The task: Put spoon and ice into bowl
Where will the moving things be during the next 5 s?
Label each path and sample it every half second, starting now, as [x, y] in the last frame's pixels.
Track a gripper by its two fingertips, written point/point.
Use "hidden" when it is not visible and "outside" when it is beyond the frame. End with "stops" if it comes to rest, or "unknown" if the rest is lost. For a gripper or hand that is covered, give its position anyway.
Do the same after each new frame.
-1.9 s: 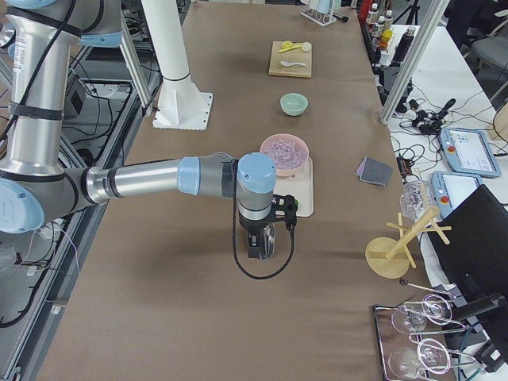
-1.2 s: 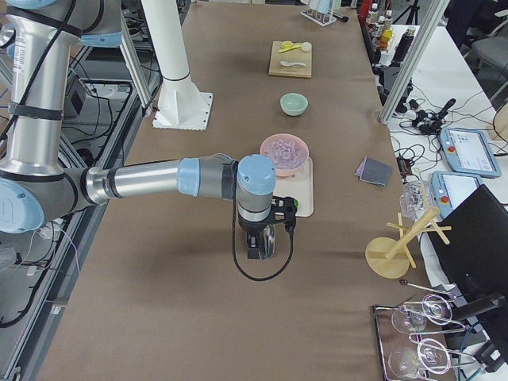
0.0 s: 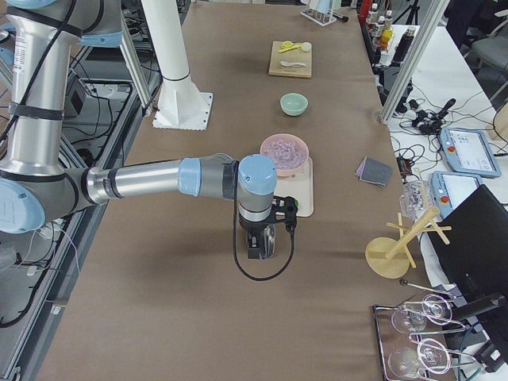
robot's left gripper: outside outside outside outside/[301, 1] [308, 20]/[306, 26] [303, 44]/[302, 52] [301, 54]/[300, 63] [301, 58]/[300, 65] [300, 62]/[300, 64] stops
robot's right gripper: [252, 226]/[253, 254] [253, 225]/[253, 253] [253, 225]/[254, 253] [265, 215]/[268, 242] [283, 196]/[288, 223] [292, 180]/[296, 206] [299, 163]/[299, 187] [299, 155]/[300, 178] [298, 154]/[298, 177] [298, 149]/[298, 171] [289, 140]/[288, 160]

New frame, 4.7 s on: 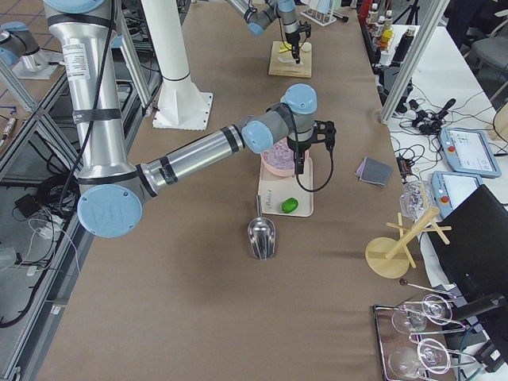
white spoon: [290, 61] [291, 61] [291, 60] [291, 60] [291, 60] [291, 60] [291, 60] [291, 61] [292, 73] [299, 87] [303, 97]
clear ice cube: [285, 158] [285, 158] [285, 158] [285, 158] [285, 158] [284, 157] [283, 156] [282, 153] [289, 136] [288, 125] [288, 115]
robot's left gripper: [298, 58]/[297, 60] [300, 60]/[300, 61] [301, 60]/[301, 61] [301, 60]/[301, 62] [301, 60]/[301, 62] [300, 60]/[301, 62] [300, 60]/[301, 62] [300, 60]/[300, 62] [297, 72]/[297, 73] [304, 91]/[305, 92] [313, 89]/[313, 91]
robot's right gripper: [295, 146]/[295, 167] [286, 136]/[286, 156] [283, 129]/[286, 147] [283, 138]/[288, 155] [282, 143]/[286, 158] [280, 146]/[284, 159] [280, 148]/[283, 157] [280, 148]/[282, 153] [285, 132]/[286, 137] [288, 115]/[289, 121] [286, 109]/[287, 114]

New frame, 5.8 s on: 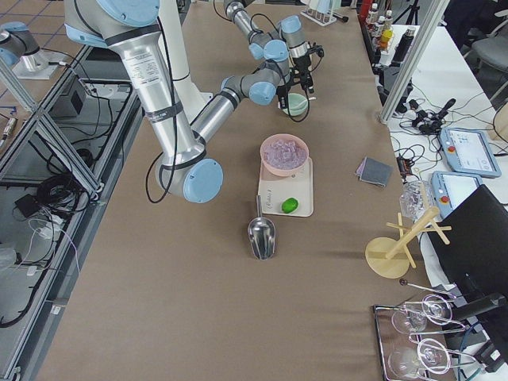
clear ice cube: [284, 109] [290, 99] [294, 94] [293, 97] hidden hidden hidden hidden hidden hidden [291, 106]
robot's left gripper: [311, 91]/[312, 93] [315, 67]/[317, 73] [318, 36]/[318, 42] [318, 32]/[318, 38] [319, 30]/[319, 36] [321, 18]/[320, 24] outside/[315, 7] [308, 0]/[304, 8] [298, 1]/[294, 8] outside/[287, 0] outside
robot's right gripper: [284, 102]/[284, 108] [288, 96]/[289, 101] [297, 90]/[297, 94] [294, 93]/[294, 98] [294, 88]/[293, 98] [293, 92]/[292, 107] [280, 121]/[282, 138] [278, 159]/[285, 178] [270, 212]/[276, 236] [267, 251]/[268, 279] [264, 252]/[263, 281]

